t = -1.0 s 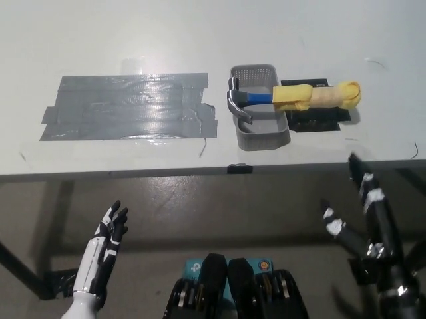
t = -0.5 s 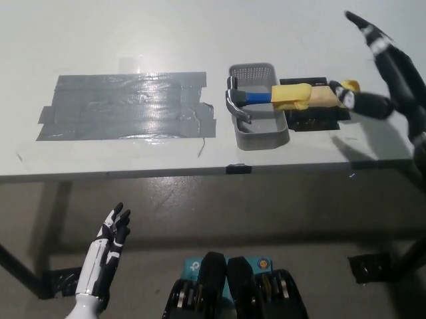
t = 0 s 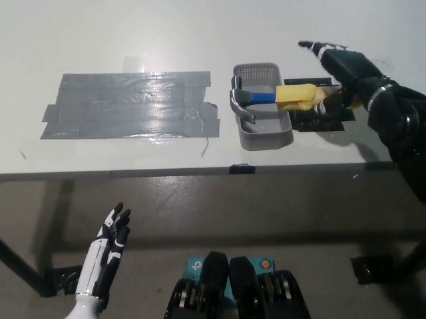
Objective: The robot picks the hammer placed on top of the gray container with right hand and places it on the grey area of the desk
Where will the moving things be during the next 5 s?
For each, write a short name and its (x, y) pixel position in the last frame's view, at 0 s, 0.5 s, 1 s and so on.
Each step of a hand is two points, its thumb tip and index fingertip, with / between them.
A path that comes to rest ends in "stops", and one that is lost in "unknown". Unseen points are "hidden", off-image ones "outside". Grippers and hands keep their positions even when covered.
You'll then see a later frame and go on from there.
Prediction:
hammer with yellow-wrapped handle: (296, 98) (296, 98) (296, 98) (296, 98) (296, 98) (289, 91) (293, 74) (292, 43) (257, 54) (203, 86) (167, 98)
left robot hand: (127, 227)/(121, 203) (128, 226)/(121, 201) (129, 225)/(121, 201) (129, 222)/(122, 197) (130, 219)/(122, 193) (127, 215)/(122, 190) (126, 213)/(121, 188) (126, 211)/(121, 186) (128, 211)/(123, 185) (137, 210)/(132, 184) (151, 213)/(145, 184)
right robot hand: (315, 111)/(299, 43) (315, 124)/(291, 63) (311, 125)/(290, 66) (308, 126)/(288, 72) (294, 121)/(279, 75) (293, 112)/(281, 78) (295, 94)/(285, 61) (288, 62)/(279, 22) (251, 74)/(241, 29) (201, 105)/(191, 71) (167, 117)/(153, 84)

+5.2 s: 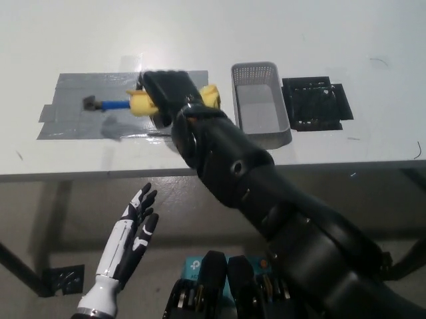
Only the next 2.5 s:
hammer with yellow-wrapped handle: (153, 102) (171, 127) (174, 137) stops
left robot hand: (156, 214)/(150, 183) (166, 212)/(156, 179) (168, 208)/(158, 175) (170, 207)/(160, 173) (167, 200)/(161, 169) (161, 197)/(161, 170)
right robot hand: (154, 121)/(138, 88) (171, 144)/(158, 114) (171, 144)/(163, 88) (134, 67)/(140, 24) (163, 16)/(178, 0) (256, 85)/(283, 41)

